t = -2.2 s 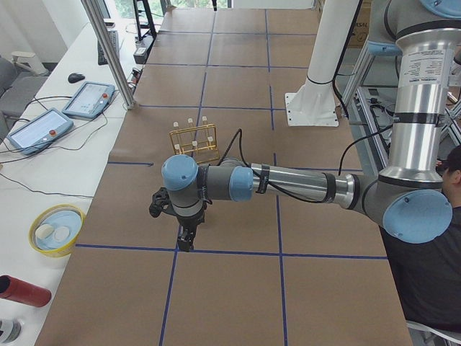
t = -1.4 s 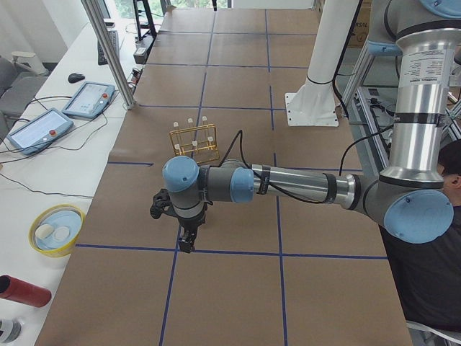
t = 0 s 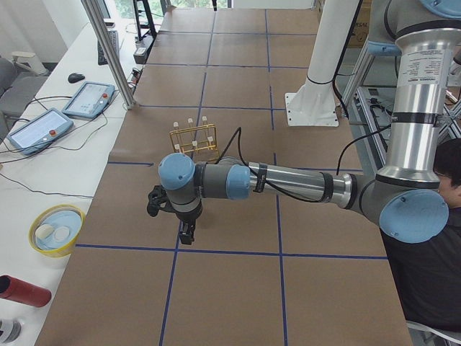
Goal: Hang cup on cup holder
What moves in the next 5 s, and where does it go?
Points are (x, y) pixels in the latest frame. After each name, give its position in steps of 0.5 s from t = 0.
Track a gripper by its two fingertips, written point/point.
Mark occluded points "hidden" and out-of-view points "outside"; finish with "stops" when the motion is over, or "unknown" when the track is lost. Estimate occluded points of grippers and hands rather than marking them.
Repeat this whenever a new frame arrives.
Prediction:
black two-finger gripper: (186, 244)/(187, 227) (182, 227)/(185, 211) (179, 210)/(183, 195) (178, 194)/(183, 179) (188, 186)/(192, 167) (195, 188)/(199, 167) (197, 195)/(201, 173) (196, 195)/(199, 173) (197, 200)/(199, 180) (198, 206)/(199, 186) (197, 209)/(198, 189)

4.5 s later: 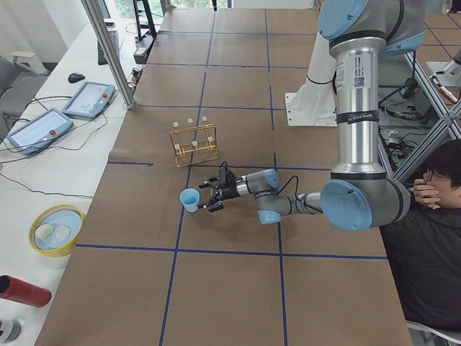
light blue cup: (190, 200) (190, 200) (190, 199) (189, 199) (188, 198) (188, 193) (188, 188) (189, 180) (190, 170) (192, 160) (197, 158)
black two-finger gripper: (198, 206)/(200, 186) (197, 209)/(198, 189) (195, 211)/(196, 191) (190, 211)/(193, 191) (185, 211)/(190, 191) (185, 205)/(190, 187) (185, 199)/(190, 182) (184, 189)/(190, 174) (184, 176)/(190, 165) (183, 163)/(190, 156) (188, 156)/(193, 148)

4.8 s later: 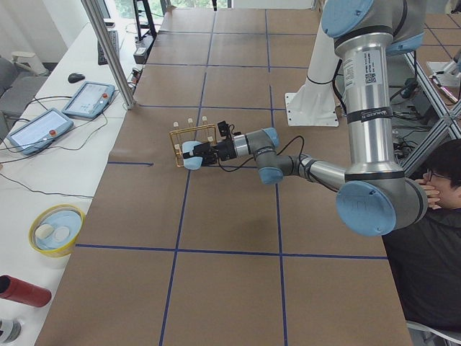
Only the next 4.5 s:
light blue cup: (192, 155) (203, 161) (213, 167) (219, 169) (220, 167) hidden hidden hidden hidden hidden
black two-finger gripper: (183, 156)/(190, 151) (193, 157)/(197, 145) (203, 158)/(204, 138) (210, 159)/(208, 138) (214, 161)/(211, 145) (211, 173)/(208, 158) (207, 187)/(205, 172) (202, 202)/(202, 186) (200, 218)/(202, 202) (200, 230)/(202, 214)

